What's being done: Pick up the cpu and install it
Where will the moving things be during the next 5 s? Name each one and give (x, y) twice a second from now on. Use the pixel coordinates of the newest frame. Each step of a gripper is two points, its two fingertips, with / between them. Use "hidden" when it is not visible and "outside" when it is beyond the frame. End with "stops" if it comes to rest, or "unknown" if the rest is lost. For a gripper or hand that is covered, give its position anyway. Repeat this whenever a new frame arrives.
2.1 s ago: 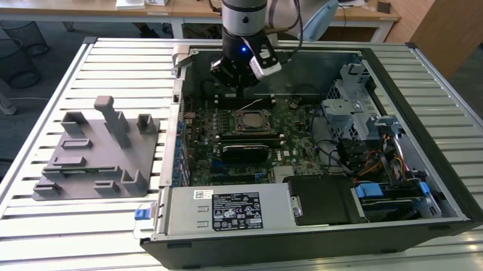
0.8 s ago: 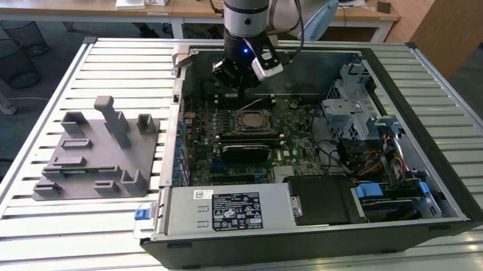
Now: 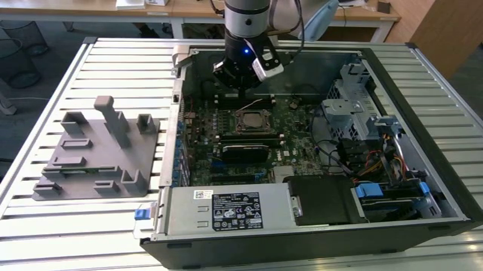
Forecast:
gripper: (241, 102)/(240, 102) (242, 103)/(241, 103) (244, 103)/(243, 103) (246, 104)/(245, 104) (247, 104)/(246, 104) (247, 104)/(246, 104) (249, 105)/(249, 105) (250, 105)/(249, 105) stops

